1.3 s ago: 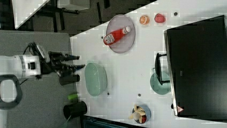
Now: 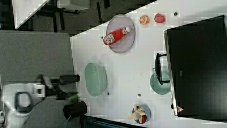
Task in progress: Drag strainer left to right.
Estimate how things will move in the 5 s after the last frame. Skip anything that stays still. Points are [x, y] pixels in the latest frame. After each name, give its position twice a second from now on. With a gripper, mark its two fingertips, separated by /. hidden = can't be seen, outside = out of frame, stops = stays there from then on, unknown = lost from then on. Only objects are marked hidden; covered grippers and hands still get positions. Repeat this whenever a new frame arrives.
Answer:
green oval strainer: [96, 79] [96, 79] [96, 79] [98, 79] [102, 78] [106, 78] [113, 77] [124, 76] [129, 75] [133, 75] [133, 75]
black robot gripper: [69, 82]/[76, 95] [80, 79]/[85, 92] [92, 75]/[94, 89] [100, 72]/[102, 87] [104, 71]/[106, 86] [108, 70]/[110, 85] [117, 69]/[119, 85] [129, 67]/[130, 84] [136, 66]/[137, 84] [138, 66]/[139, 84] [125, 68]/[128, 84]

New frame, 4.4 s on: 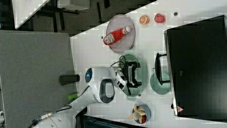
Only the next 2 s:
black robot gripper: [140, 65]/[142, 84] [128, 68]/[131, 84] [113, 72]/[118, 87] [91, 81]/[98, 97] [80, 86]/[87, 102]

